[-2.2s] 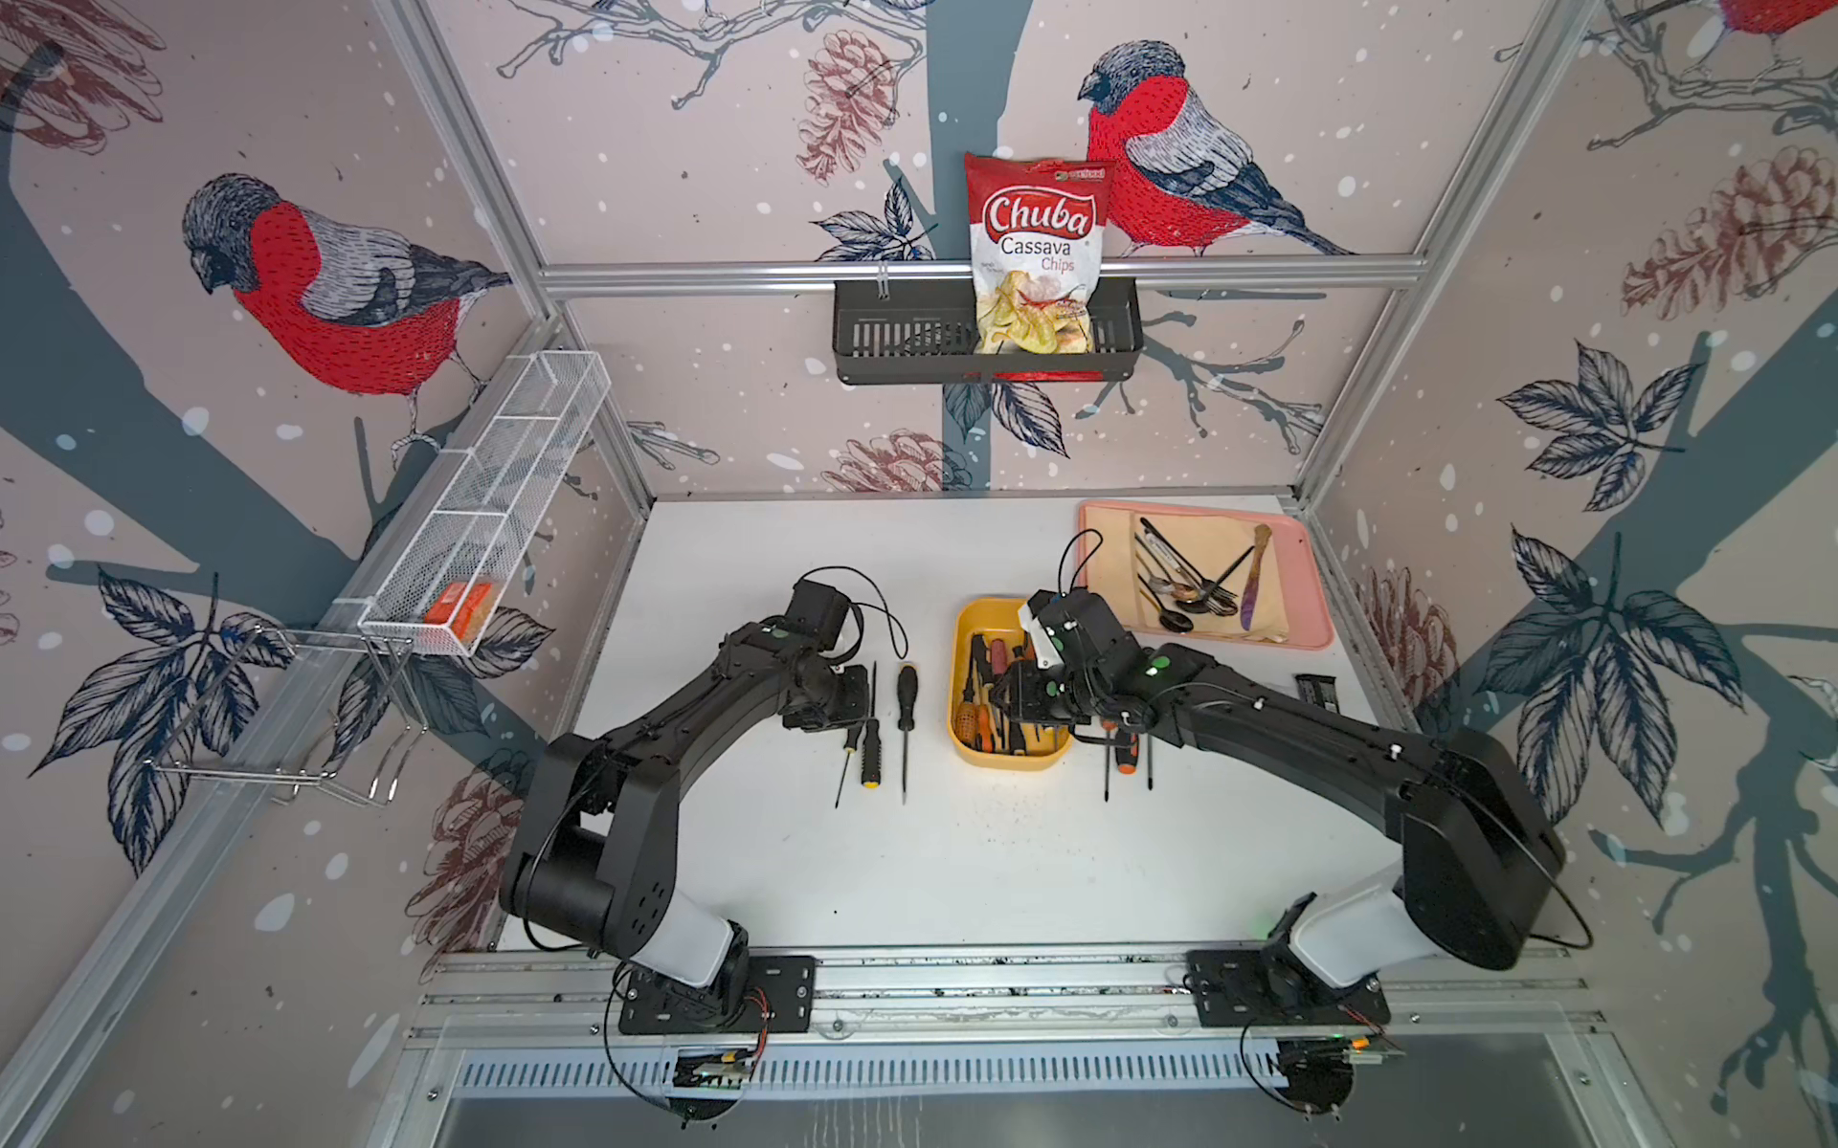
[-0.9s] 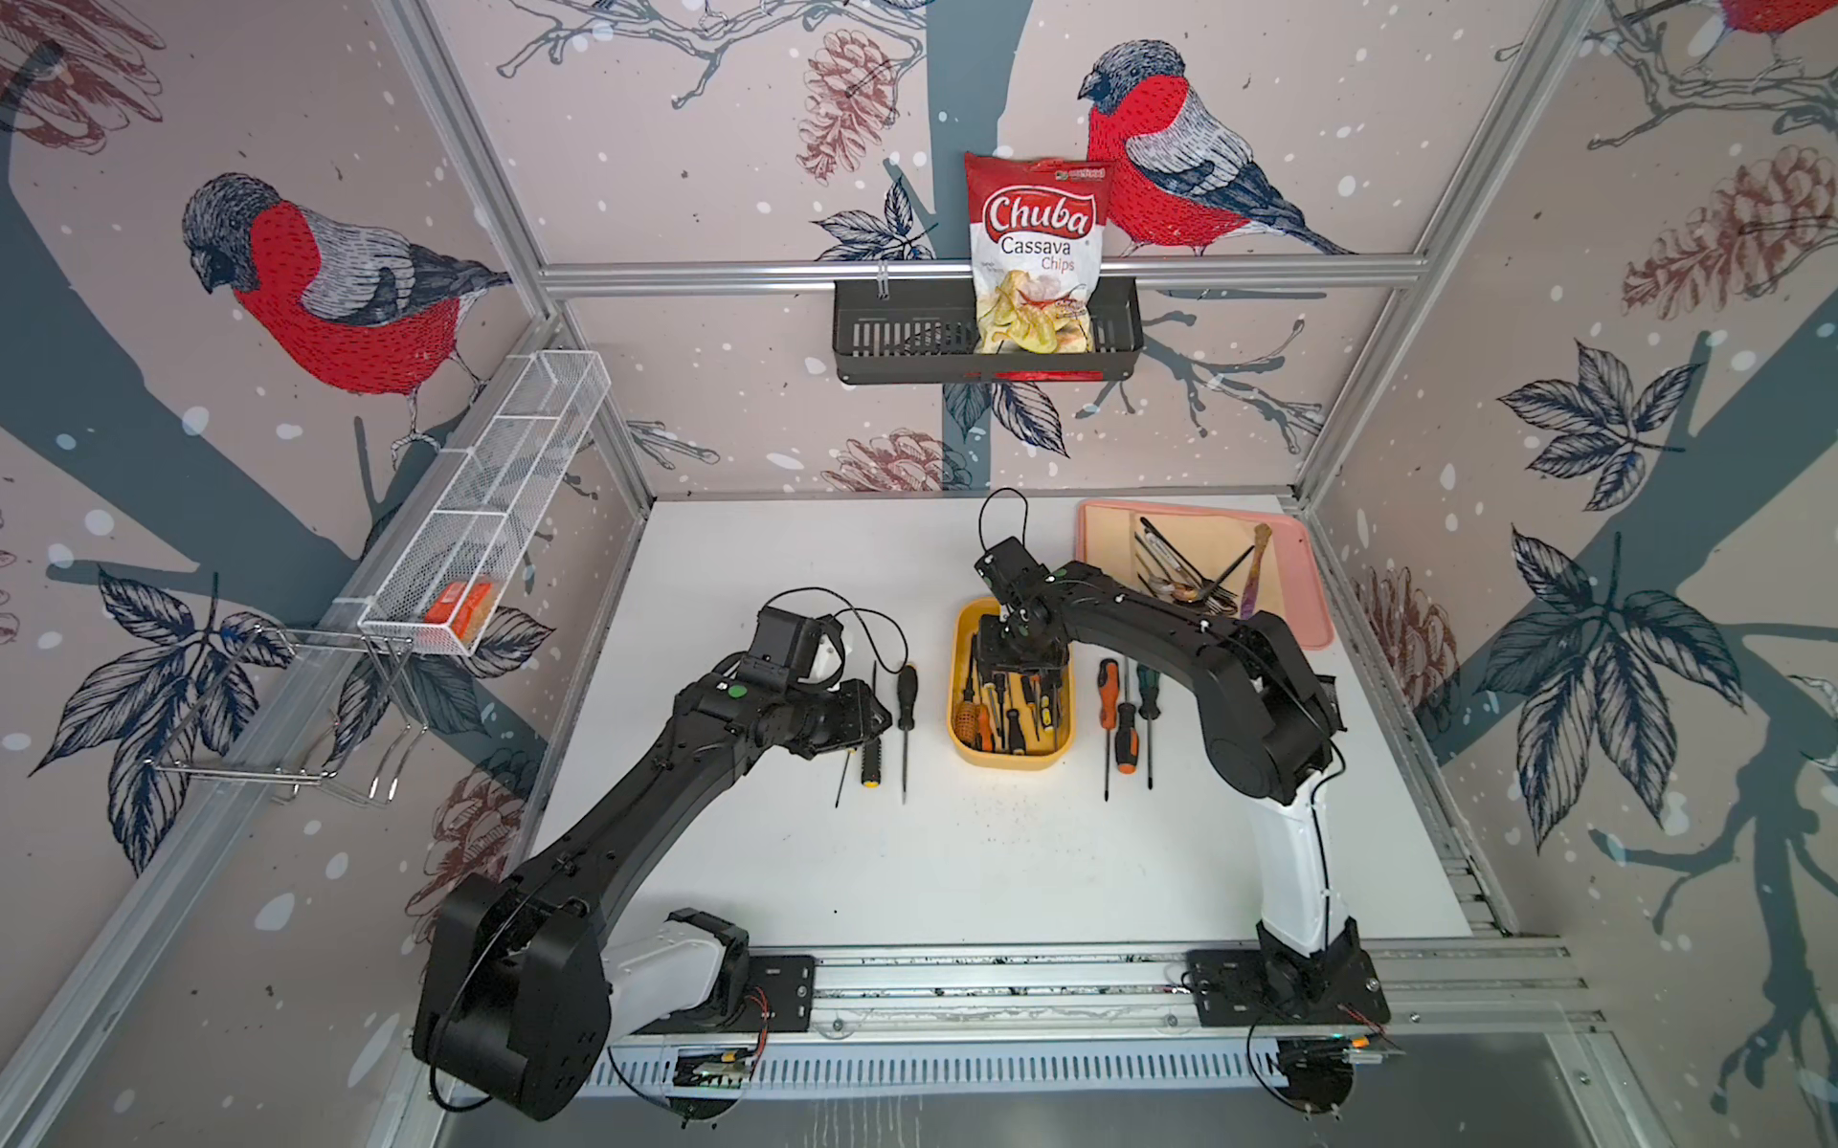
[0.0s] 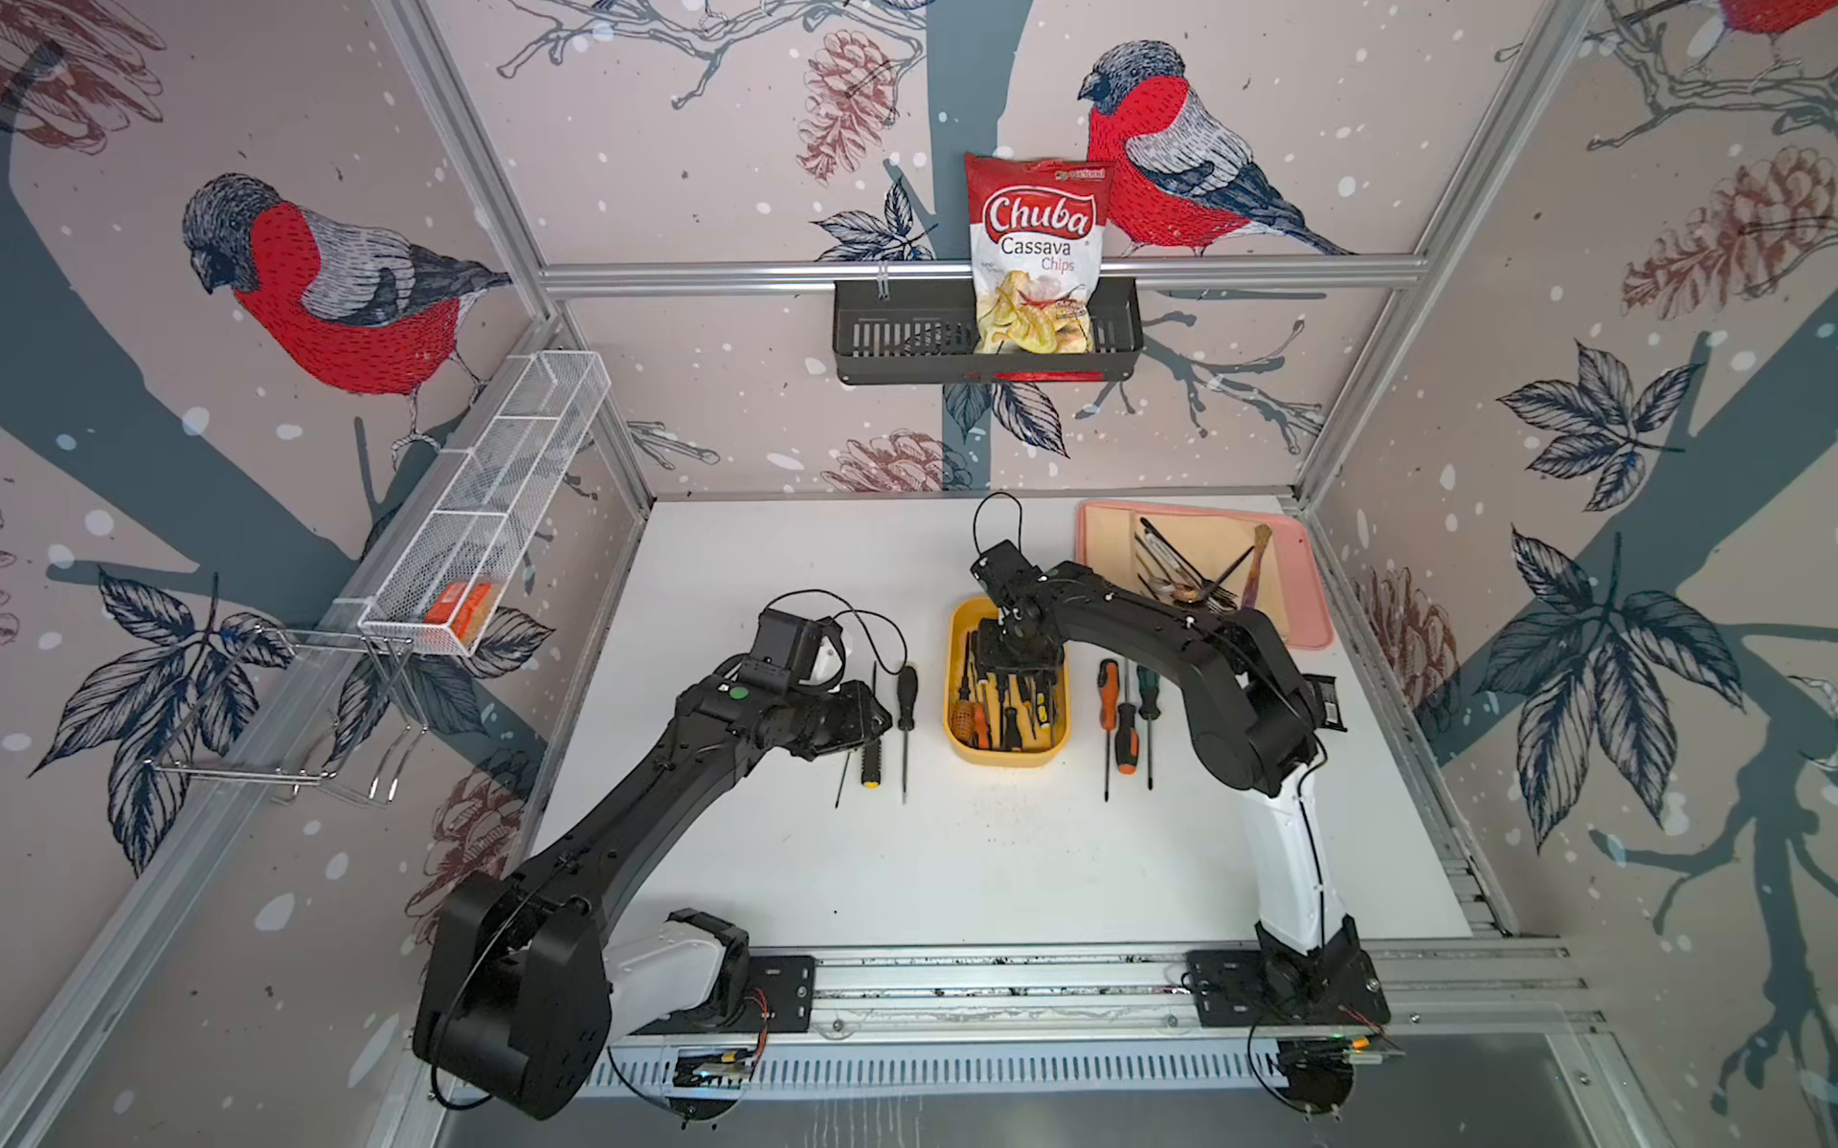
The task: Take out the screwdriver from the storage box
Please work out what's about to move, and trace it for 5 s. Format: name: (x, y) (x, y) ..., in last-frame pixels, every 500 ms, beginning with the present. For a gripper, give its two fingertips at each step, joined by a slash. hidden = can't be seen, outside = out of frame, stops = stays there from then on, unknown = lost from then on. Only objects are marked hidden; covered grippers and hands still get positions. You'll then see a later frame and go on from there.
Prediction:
red-handled screwdriver: (1014, 695) (1032, 681) (1046, 681) (1102, 697) (1161, 721) (1175, 732) stops
robot's left gripper: (868, 727)/(890, 722) (899, 727)/(921, 723) (921, 723)/(943, 719) (954, 730)/(976, 728) (996, 733)/(1018, 732) (1000, 730)/(1022, 729) (997, 730)/(1019, 729) (993, 726)/(1015, 726) (981, 699)/(1005, 697) (976, 673)/(1000, 670) (977, 668)/(996, 666)
robot's right gripper: (991, 667)/(1003, 668) (1002, 645)/(1014, 646) (1015, 652)/(1027, 653) (1063, 660)/(1075, 662) (1164, 694)/(1177, 697) (1167, 701)/(1180, 703) (1163, 703)/(1180, 706) (1162, 689)/(1181, 692) (1129, 676)/(1146, 680) (1075, 697)/(1092, 698) (1079, 705)/(1095, 707)

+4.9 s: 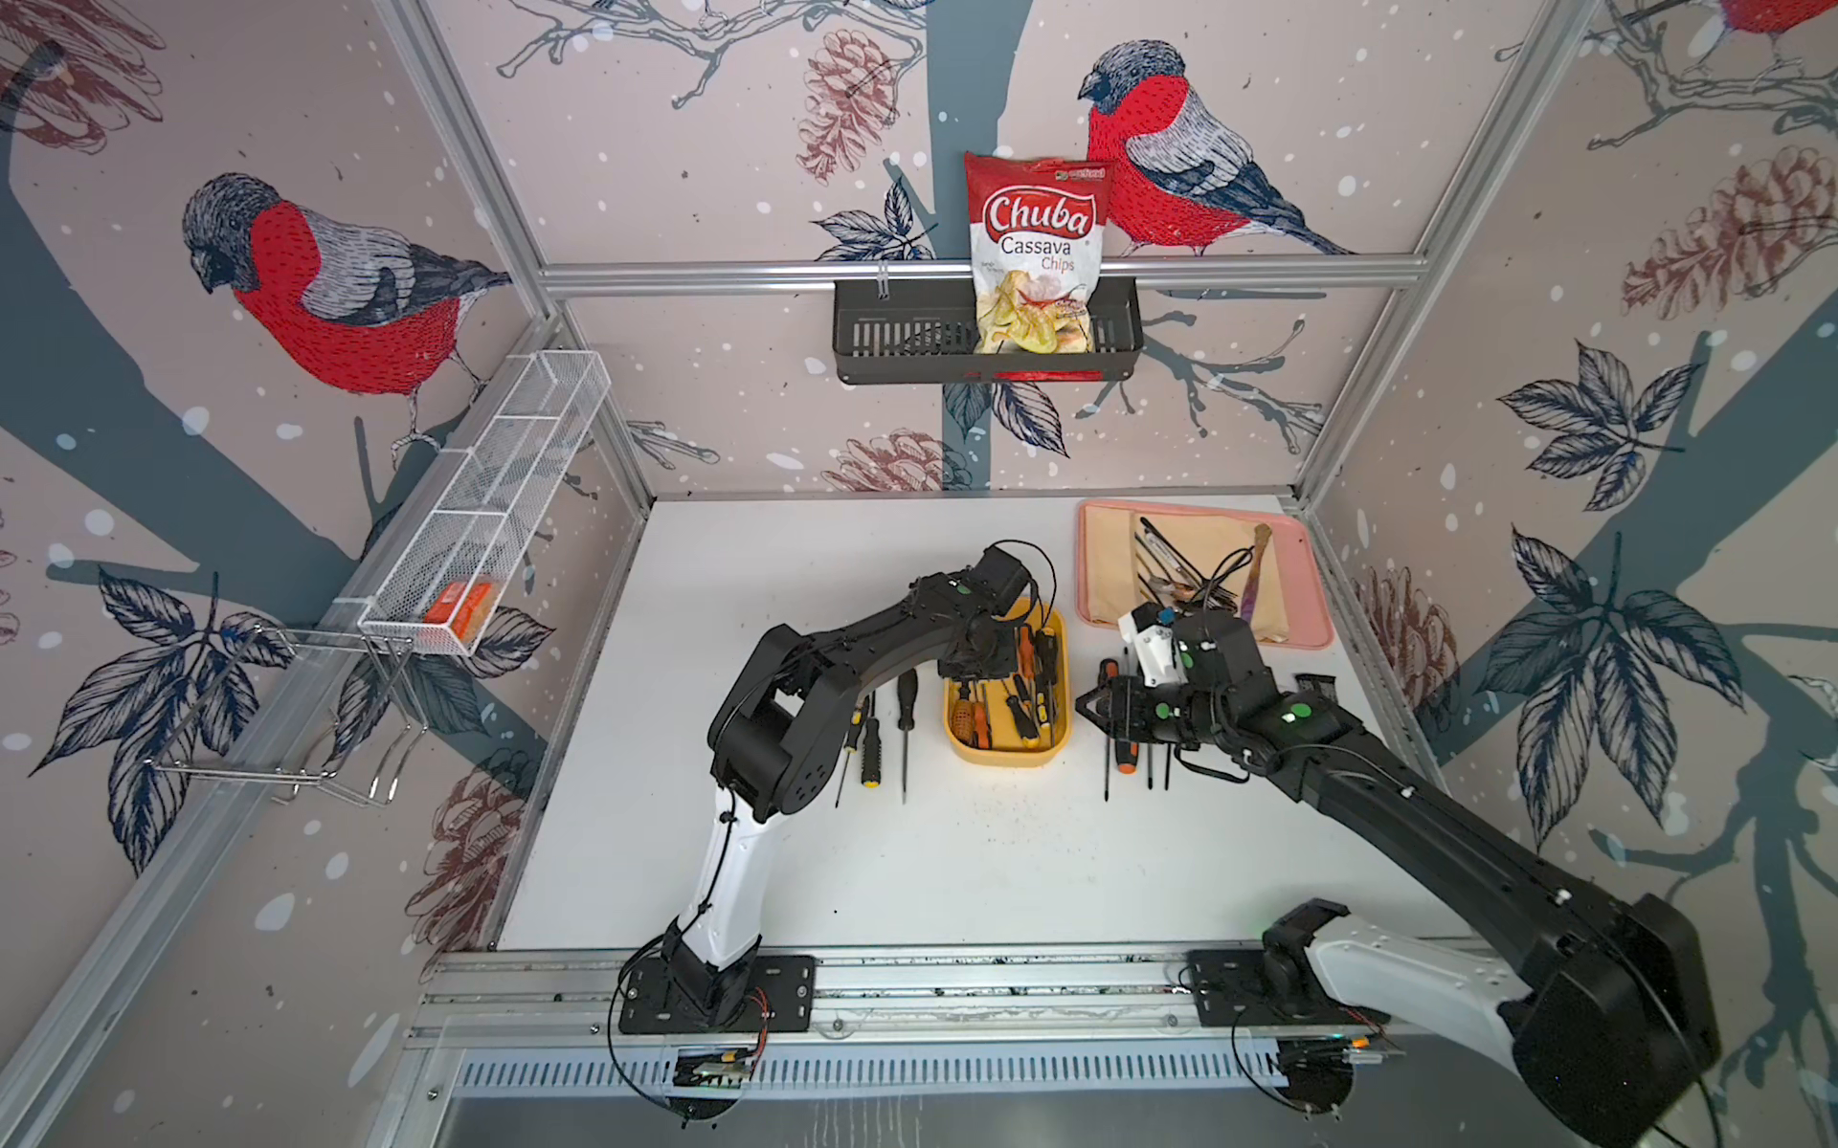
slim black screwdriver: (982, 683) (982, 683) (971, 672) (897, 684) (854, 706) (832, 735) (832, 747) stops
robot's left gripper: (977, 668)/(997, 667) (978, 672)/(990, 671) (983, 654)/(991, 654) (931, 651)/(939, 651) (838, 694)/(846, 694) (830, 723)/(838, 722) (830, 740)/(841, 739) (829, 736)/(846, 734) (841, 710)/(860, 708) (881, 708)/(902, 705) (890, 714)/(911, 711)
robot's right gripper: (1078, 705)/(1095, 707) (1085, 703)/(1101, 705) (1081, 702)/(1097, 704) (1028, 703)/(1044, 705) (969, 711)/(985, 711) (961, 713)/(977, 713) (965, 710)/(982, 710) (972, 708)/(990, 708) (981, 682)/(1001, 683) (1006, 661)/(1031, 664) (1021, 662)/(1048, 666)

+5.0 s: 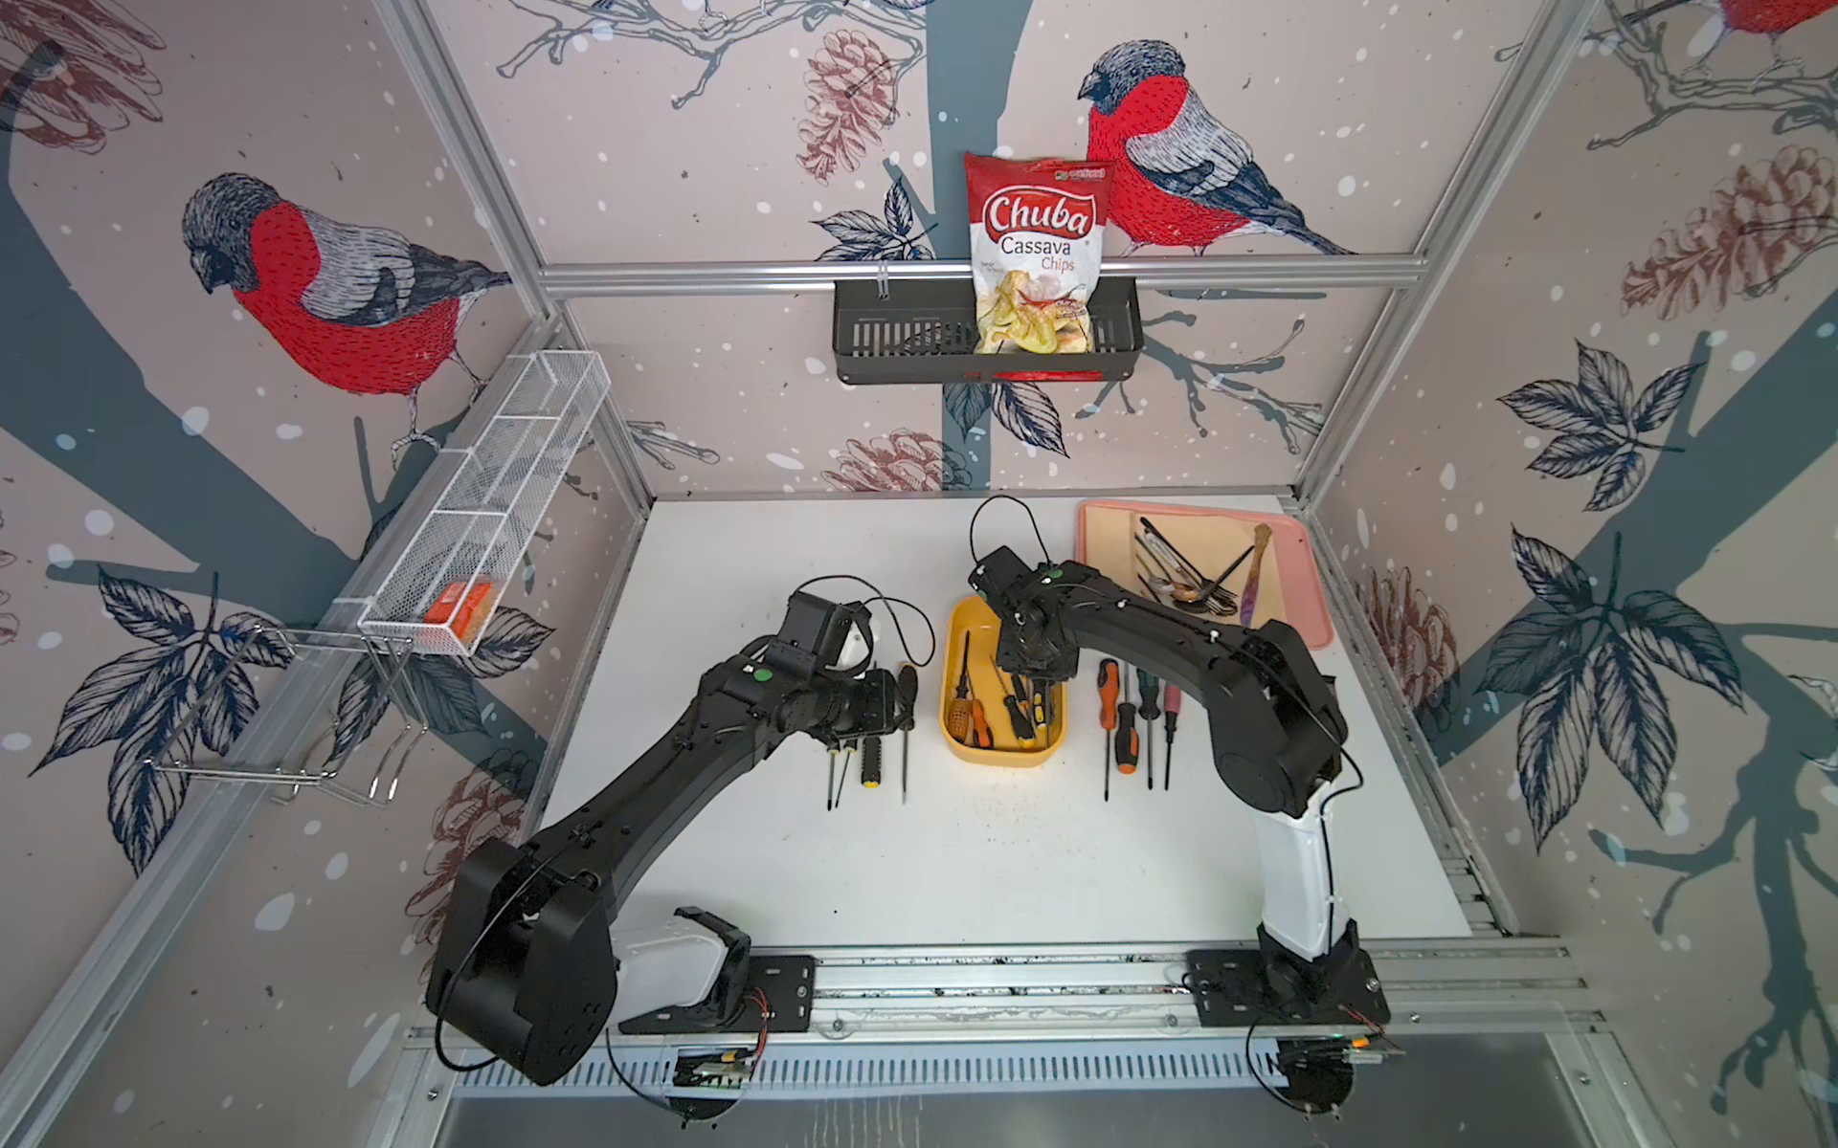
black-handled screwdriver: (1022, 689) (1022, 689) (1027, 684) (1037, 676) (1065, 695) (1097, 720) stops
robot's left gripper: (890, 714)/(911, 711) (891, 716)/(911, 714) (891, 716)/(911, 714) (901, 711)/(922, 708) (950, 710)/(970, 708) (979, 716)/(1000, 715) (977, 716)/(998, 715) (975, 716)/(997, 715) (979, 706)/(1001, 705) stops
robot's right gripper: (1021, 662)/(1048, 666) (1028, 666)/(1046, 668) (1029, 663)/(1037, 664) (1026, 645)/(1035, 646) (1081, 657)/(1090, 659) (1090, 693)/(1099, 695) (1087, 709)/(1095, 710) (1084, 707)/(1094, 709) (1083, 689)/(1098, 691) (1095, 675)/(1109, 677) (1073, 700)/(1087, 701)

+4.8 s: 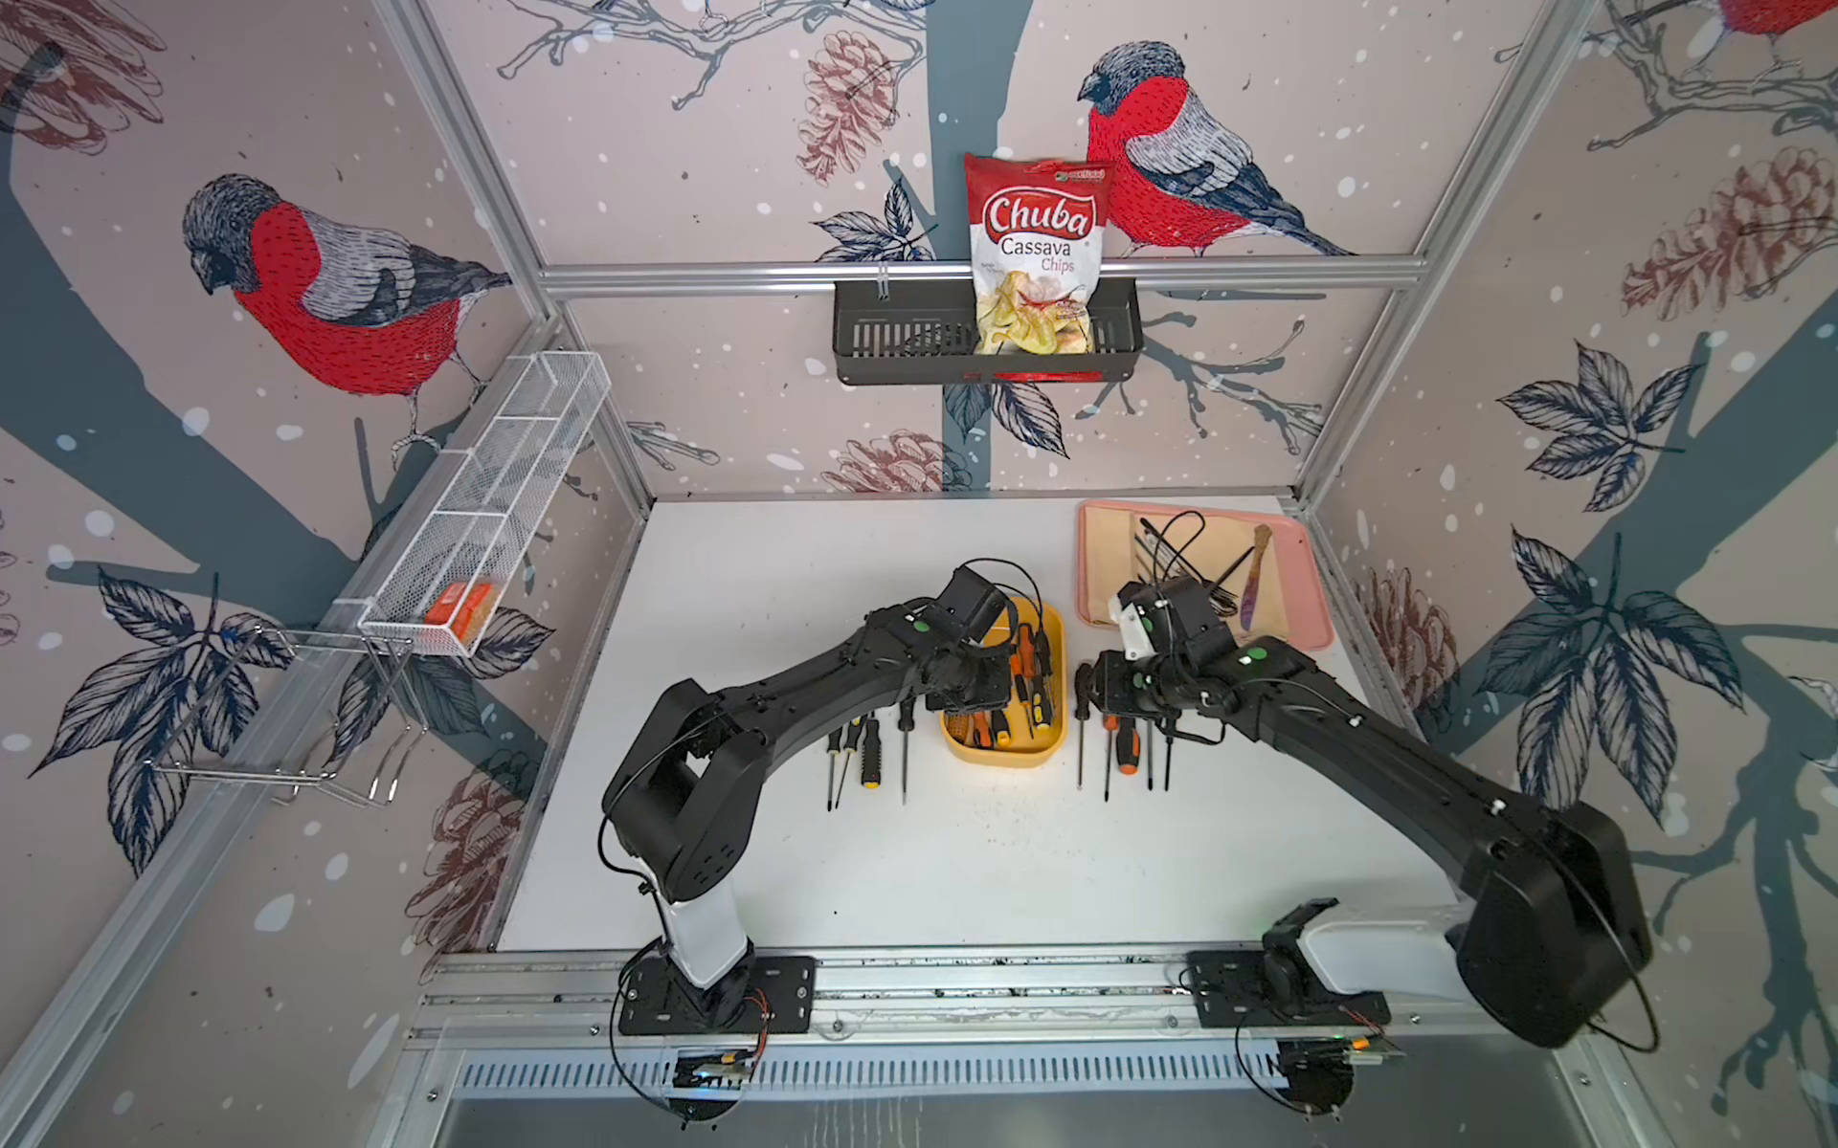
black and yellow screwdriver: (994, 695) (994, 695) (995, 695) (985, 691) (949, 682) (901, 710) (892, 726) stops
robot's left gripper: (985, 697)/(1008, 694) (993, 705)/(1016, 701) (992, 714)/(1006, 713) (1000, 692)/(1010, 692) (959, 675)/(969, 674) (896, 712)/(906, 711) (888, 734)/(897, 734) (885, 738)/(901, 737) (892, 707)/(911, 706) (951, 670)/(973, 669) (981, 681)/(1006, 680)
robot's right gripper: (1082, 687)/(1098, 689) (1079, 705)/(1094, 706) (1082, 702)/(1096, 704) (1084, 701)/(1098, 703) (1073, 695)/(1086, 698) (1043, 697)/(1056, 699) (1040, 701)/(1054, 703) (1038, 699)/(1052, 701) (1040, 698)/(1053, 700) (1052, 697)/(1070, 699) (1068, 706)/(1087, 708)

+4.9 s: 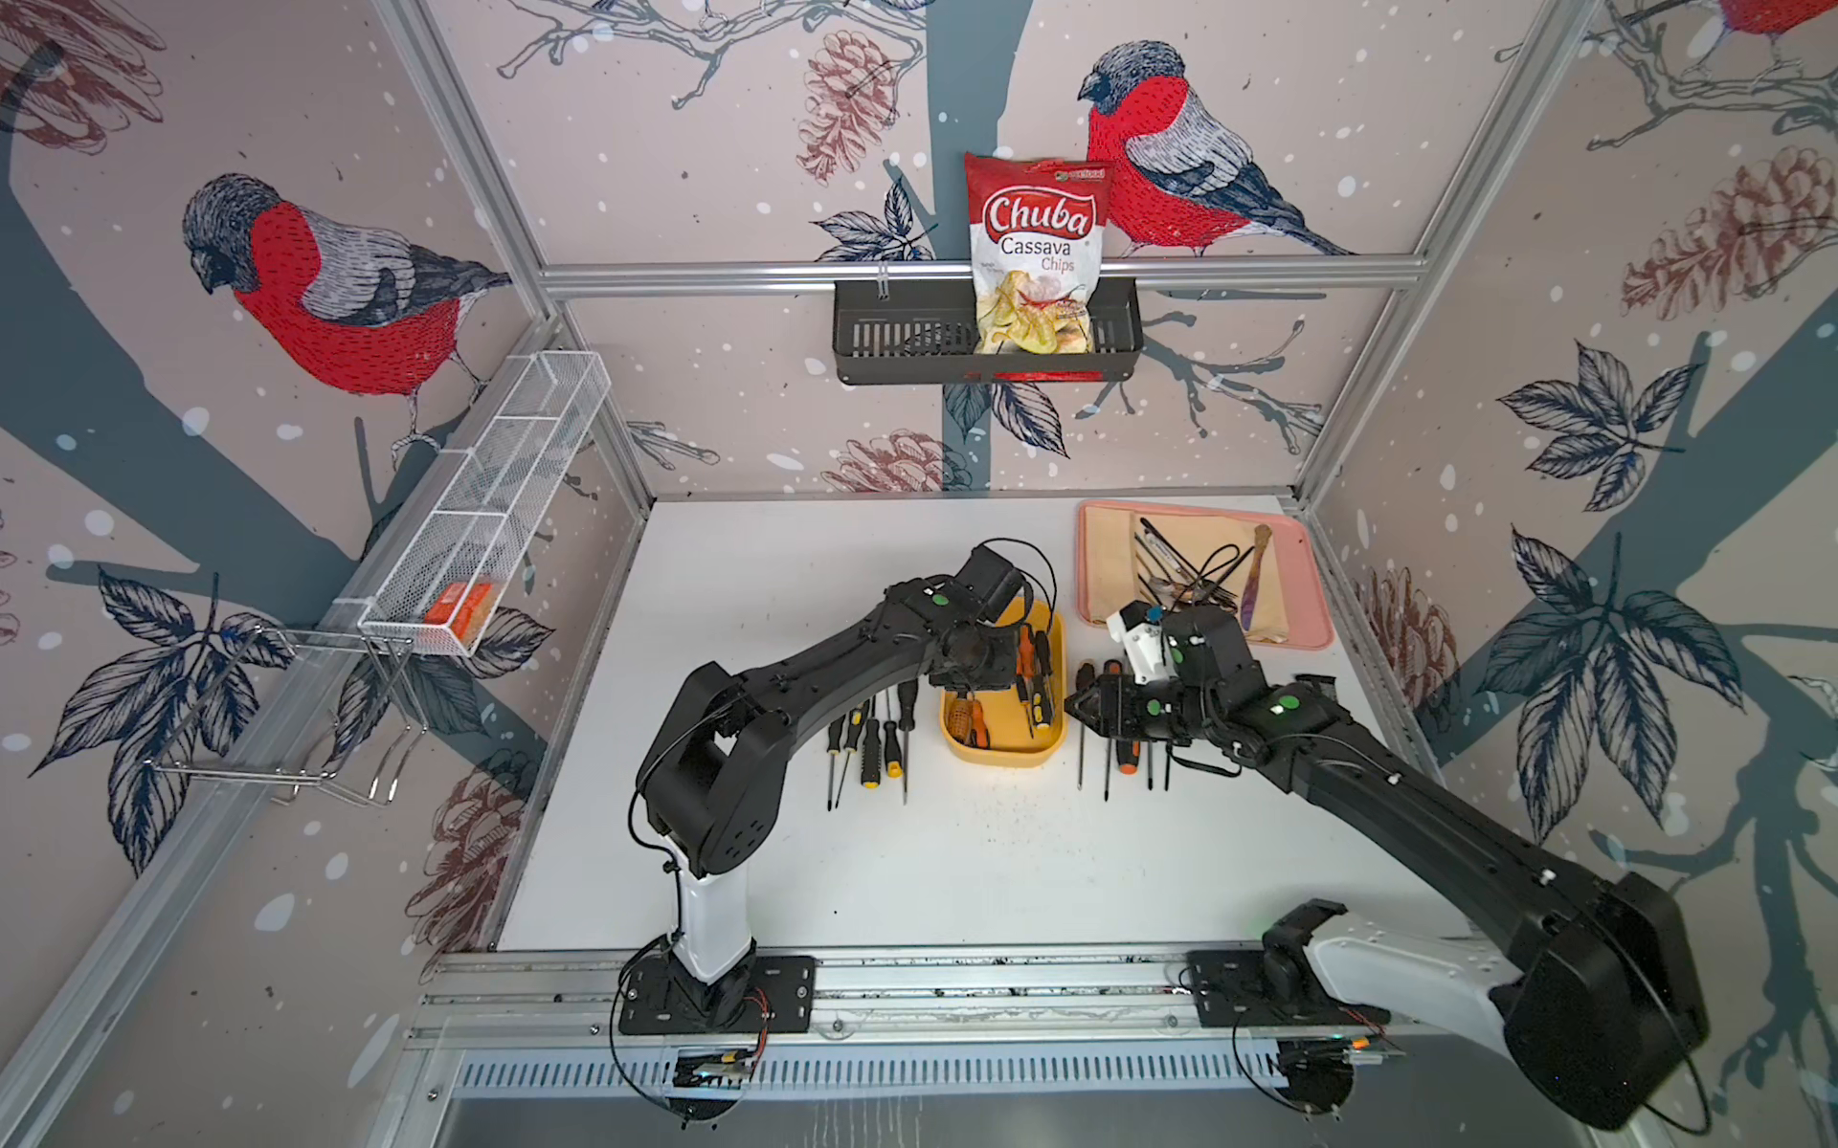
orange and black screwdriver: (976, 703) (976, 703) (982, 703) (991, 697) (985, 680) (939, 680) (867, 711) (818, 740) stops
robot's left gripper: (980, 676)/(1004, 675) (974, 703)/(1001, 702) (977, 718)/(996, 717) (985, 709)/(995, 709) (984, 681)/(994, 681) (934, 677)/(945, 676) (857, 704)/(868, 702) (809, 743)/(820, 741) (810, 754)/(821, 752) (808, 753)/(827, 750) (820, 720)/(842, 715)
robot's right gripper: (1067, 705)/(1086, 707) (1074, 709)/(1093, 712) (1080, 708)/(1099, 711) (1083, 708)/(1101, 711) (1077, 702)/(1095, 706) (1035, 704)/(1052, 706) (988, 702)/(1006, 703) (977, 705)/(993, 706) (978, 703)/(995, 704) (983, 706)/(1000, 707) (990, 689)/(1011, 692)

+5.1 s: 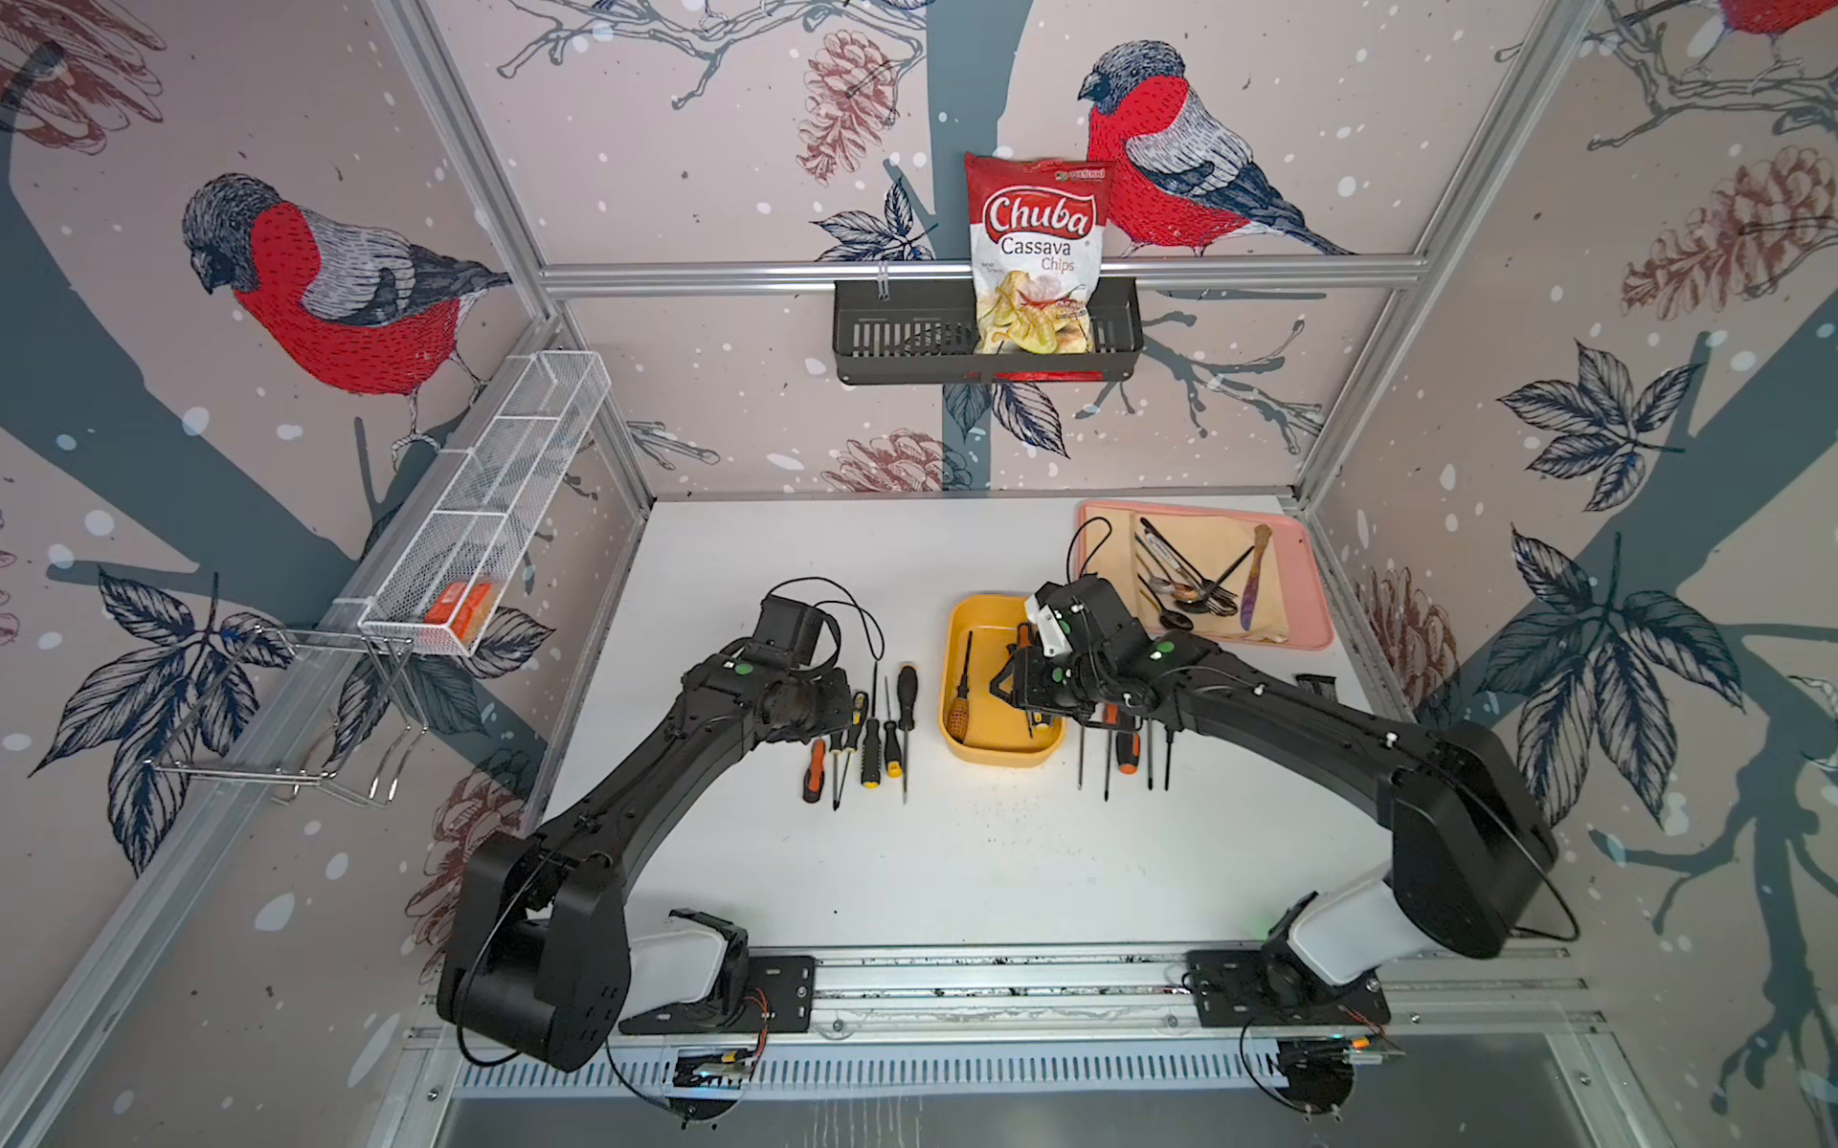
brown-handled screwdriver: (965, 683) (965, 683) (963, 683) (962, 683) (978, 683) (1025, 680) (1114, 695) (1189, 720) stops
robot's left gripper: (826, 715)/(850, 709) (871, 725)/(897, 720) (874, 733)/(900, 728) (874, 735)/(900, 731) (879, 732)/(905, 727) (915, 728)/(941, 724) (958, 723)/(985, 722) (986, 723)/(1012, 723) (984, 722)/(1010, 722) (982, 722)/(1009, 722) (984, 708)/(1011, 708)
robot's right gripper: (992, 687)/(1014, 691) (975, 686)/(999, 693) (944, 702)/(969, 707) (948, 709)/(962, 711) (964, 703)/(978, 705) (1007, 690)/(1022, 691) (1100, 704)/(1115, 708) (1182, 731)/(1197, 736) (1180, 736)/(1196, 740) (1177, 736)/(1196, 739) (1173, 706)/(1194, 711)

